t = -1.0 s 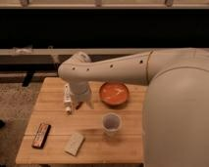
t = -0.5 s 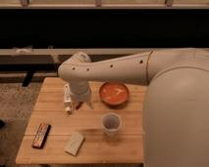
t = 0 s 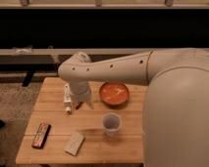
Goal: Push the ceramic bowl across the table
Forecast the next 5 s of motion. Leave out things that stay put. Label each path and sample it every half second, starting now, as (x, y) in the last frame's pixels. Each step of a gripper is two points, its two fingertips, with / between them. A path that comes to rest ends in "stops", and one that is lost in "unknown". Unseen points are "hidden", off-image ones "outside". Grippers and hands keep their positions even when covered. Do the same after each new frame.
orange ceramic bowl: (114, 94) (114, 94) (114, 94) (114, 94) (114, 94) (114, 94) (114, 94) (114, 94) (111, 93) (105, 92) (97, 91)
robot's right gripper: (73, 110)/(93, 108) (73, 110)/(93, 108) (73, 110)/(93, 108) (75, 109)/(95, 107) (88, 99)/(105, 97) (96, 93)/(111, 92) (92, 94)/(107, 93) (89, 95)/(104, 94) (81, 94)/(96, 93) (76, 94)/(91, 94) (74, 94)/(89, 94)

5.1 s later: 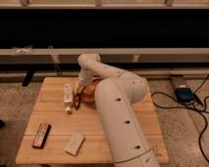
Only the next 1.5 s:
orange ceramic bowl: (96, 91) (91, 93) (82, 91) (80, 91)
white plastic bottle: (68, 98) (64, 99) (56, 101) (54, 102)
dark red wrapped snack: (77, 101) (75, 101) (70, 101) (68, 102)
robot's right gripper: (74, 94)/(89, 94) (69, 95)/(84, 94) (54, 94)/(69, 93) (56, 92)/(72, 89)

